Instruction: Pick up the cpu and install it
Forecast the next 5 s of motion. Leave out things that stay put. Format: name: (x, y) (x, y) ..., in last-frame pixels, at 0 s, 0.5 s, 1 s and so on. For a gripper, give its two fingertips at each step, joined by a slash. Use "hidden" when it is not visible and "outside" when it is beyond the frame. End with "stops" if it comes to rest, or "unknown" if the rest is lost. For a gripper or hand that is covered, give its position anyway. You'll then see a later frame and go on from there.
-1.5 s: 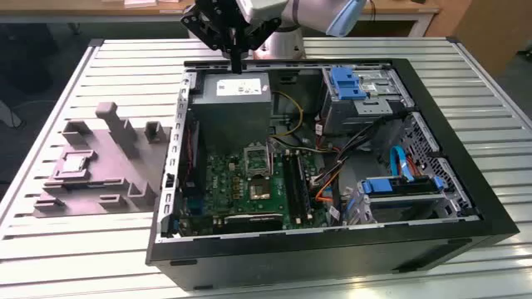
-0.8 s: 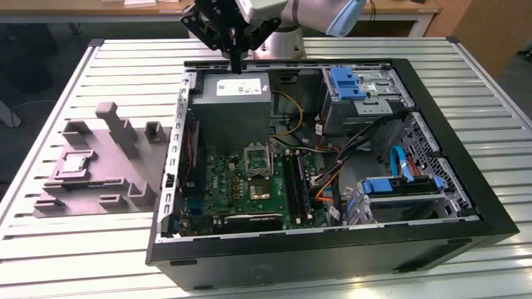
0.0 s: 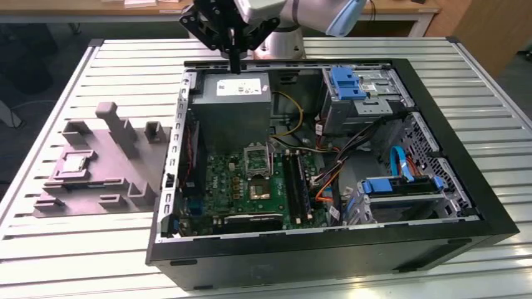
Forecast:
gripper: (237, 73)/(237, 73) (237, 73)/(236, 73) (235, 73)/(235, 73) (235, 74)/(234, 74) (231, 74)/(231, 74) (230, 74)/(230, 74) (229, 74)/(229, 74) (228, 74)/(228, 74) (227, 74)/(227, 74) (220, 75)/(219, 75) (218, 75)/(218, 75)

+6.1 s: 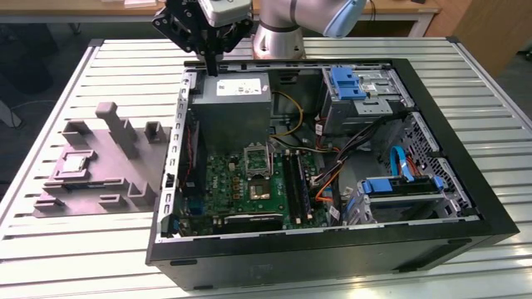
gripper: (215, 75)/(215, 75) (215, 75)/(214, 75) (214, 76)/(213, 76) (213, 76)/(213, 76) (211, 76)/(211, 76) (210, 76)/(210, 76) (210, 76)/(210, 76) (209, 76)/(209, 76) (208, 76)/(208, 76) stops

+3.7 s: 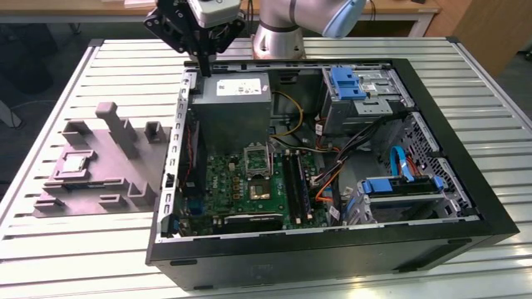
gripper: (209, 76)/(208, 76) (208, 76)/(207, 76) (205, 76)/(205, 76) (203, 76)/(203, 76) (202, 77)/(202, 77) (201, 77)/(200, 77) (199, 77)/(199, 77) stops

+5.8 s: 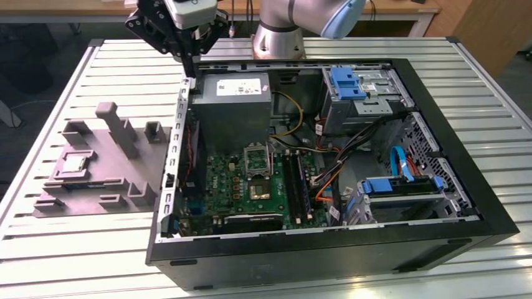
gripper: (194, 77)/(194, 77) (193, 77)/(193, 77) (192, 77)/(192, 77) (191, 77)/(190, 77) (190, 78)/(189, 78) (189, 78)/(188, 78) (187, 78)/(187, 78) stops

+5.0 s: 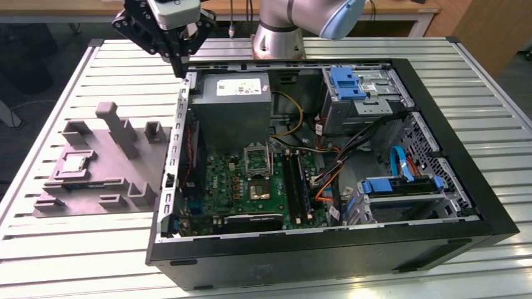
gripper: (183, 78)/(183, 78) (182, 78)/(181, 78) (180, 78)/(180, 78) (178, 78)/(178, 78) (175, 78)/(175, 78) (174, 78)/(173, 78) stops

